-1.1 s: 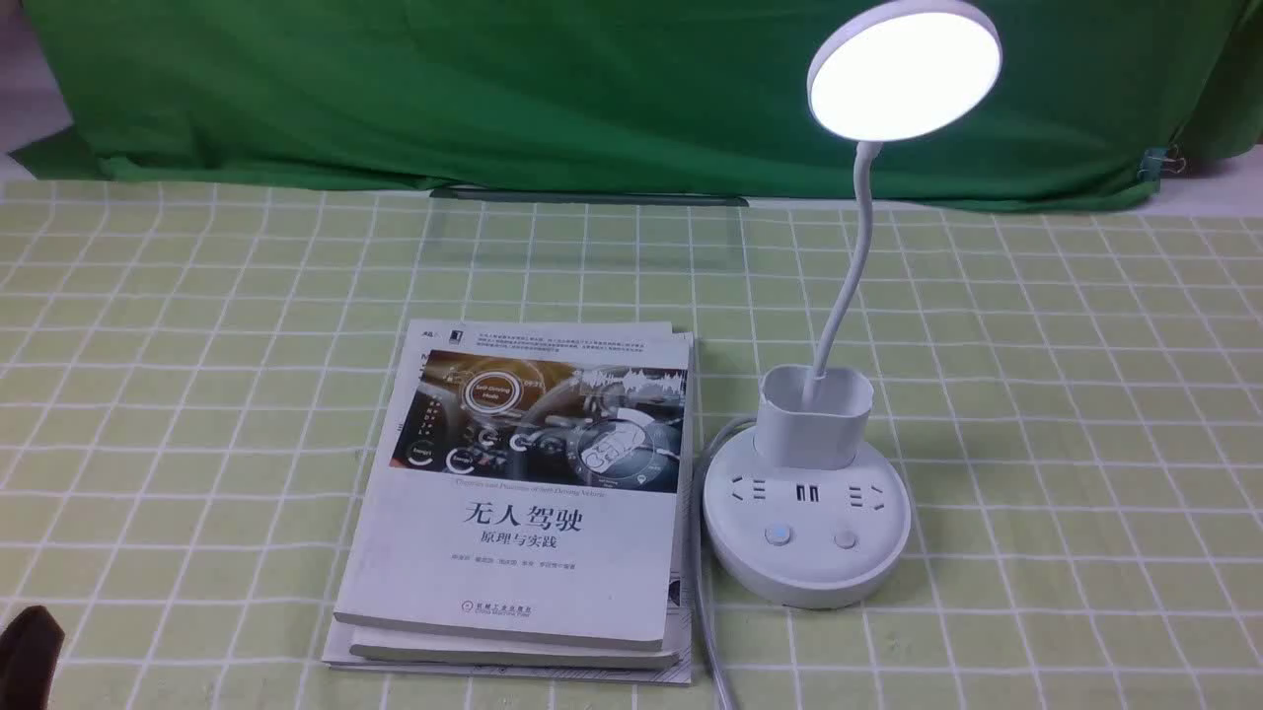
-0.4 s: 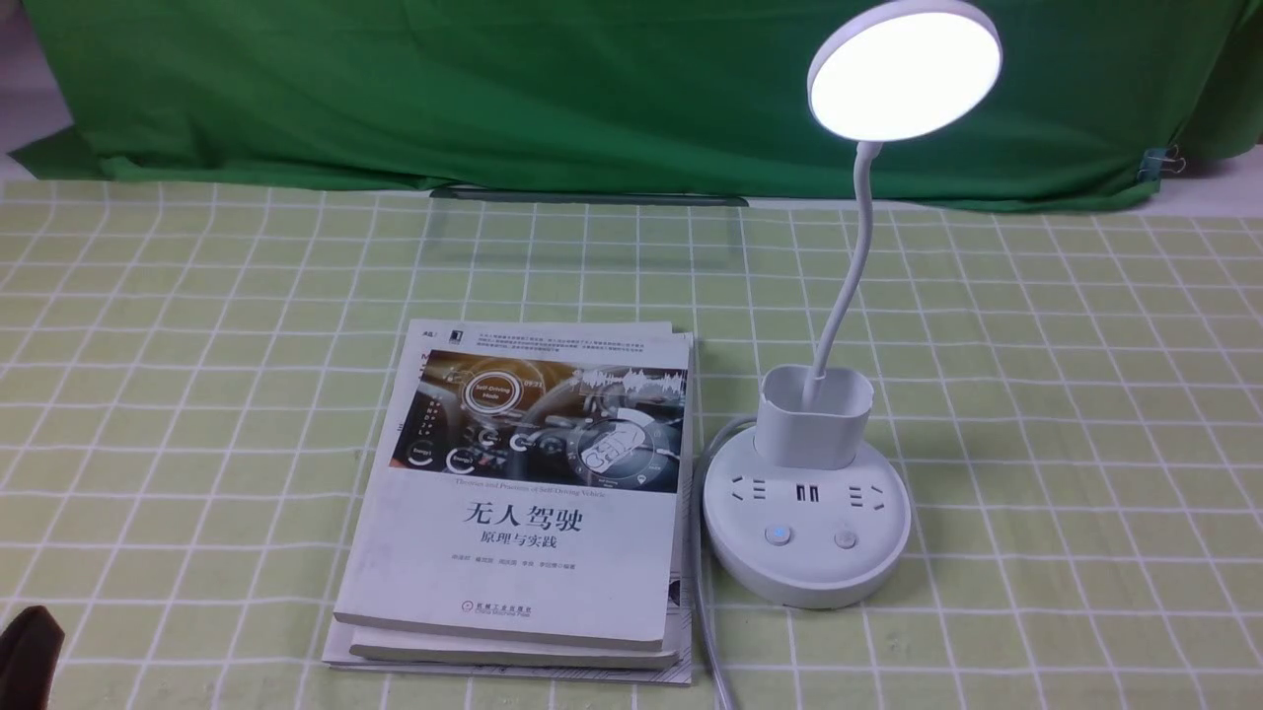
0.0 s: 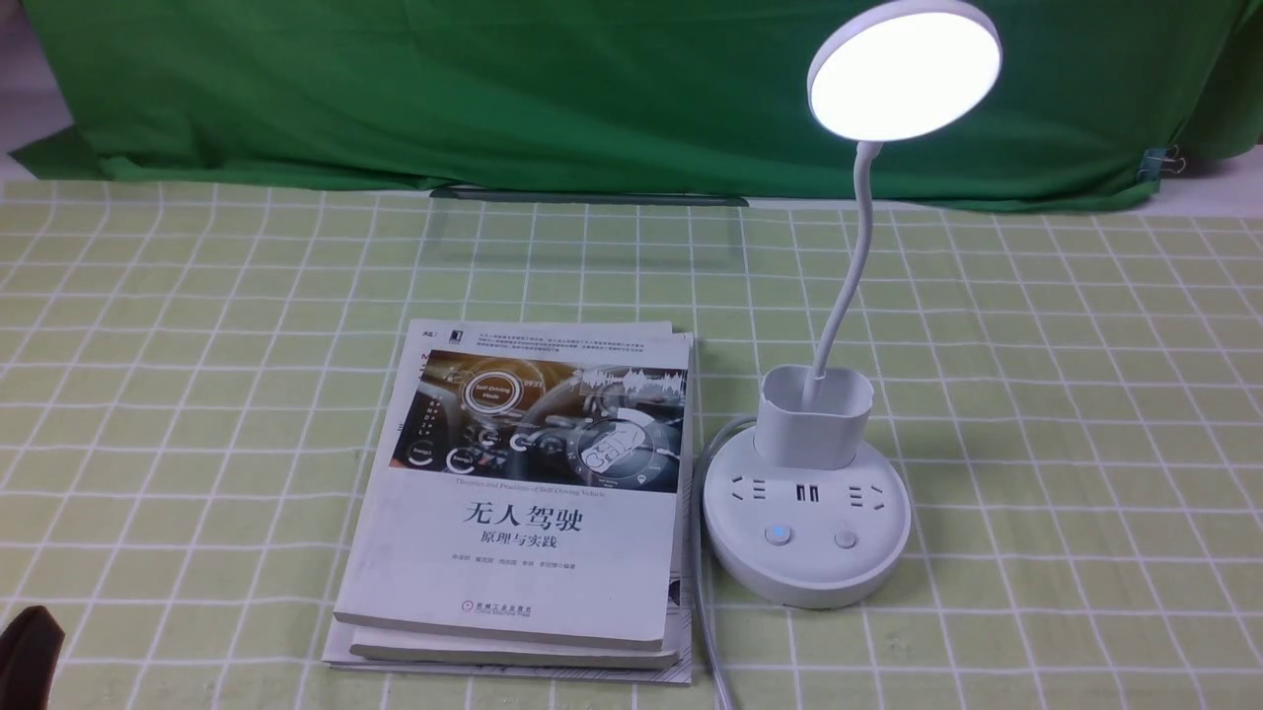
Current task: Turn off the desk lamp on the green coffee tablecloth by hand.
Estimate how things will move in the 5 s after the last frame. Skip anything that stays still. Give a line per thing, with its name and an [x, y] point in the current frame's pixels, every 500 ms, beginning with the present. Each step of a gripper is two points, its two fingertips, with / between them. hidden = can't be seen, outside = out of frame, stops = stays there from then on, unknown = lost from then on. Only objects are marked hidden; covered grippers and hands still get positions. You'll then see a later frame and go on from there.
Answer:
robot's right gripper: outside outside outside [1182, 530]/[1190, 528] [863, 512]/[868, 509] [814, 491]/[819, 488] [818, 482]/[823, 479] [814, 491]/[820, 489] [818, 472]/[823, 469] [920, 482]/[926, 479] [1033, 531]/[1041, 527]

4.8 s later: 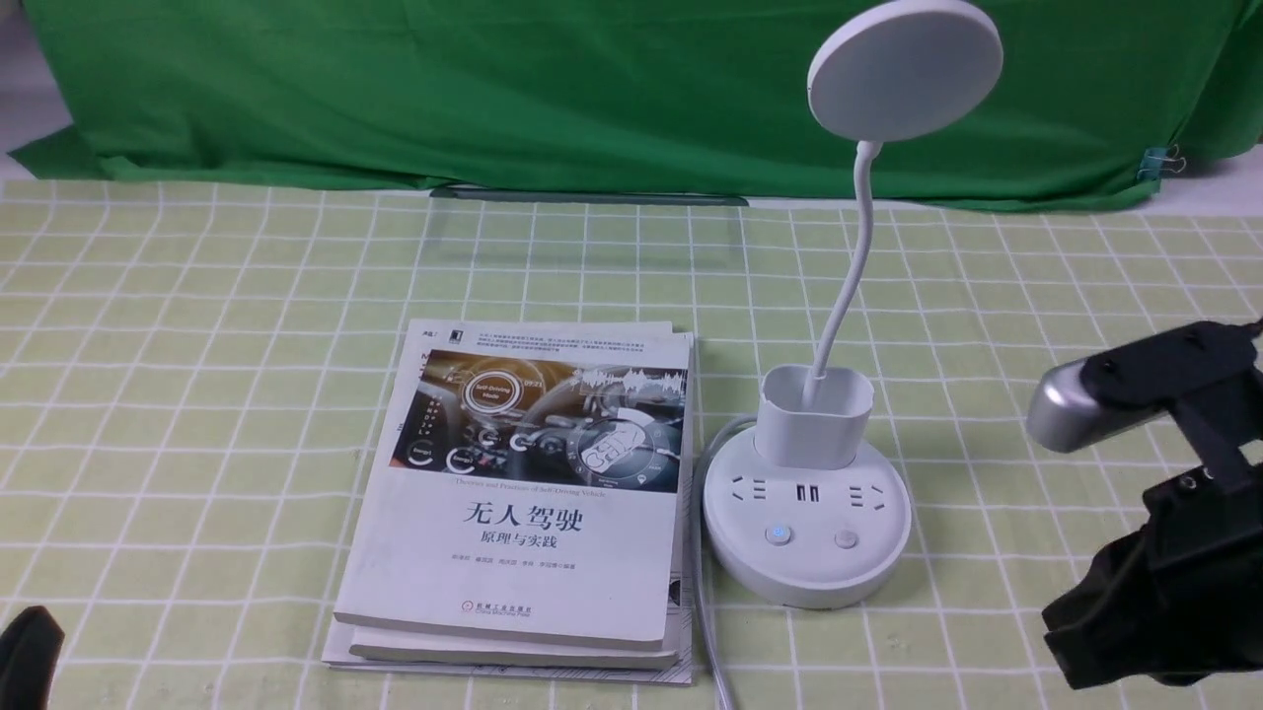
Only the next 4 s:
robot's right gripper: [1027, 565]/[1034, 561] [1069, 466]/[1076, 463] outside outside outside outside outside stops

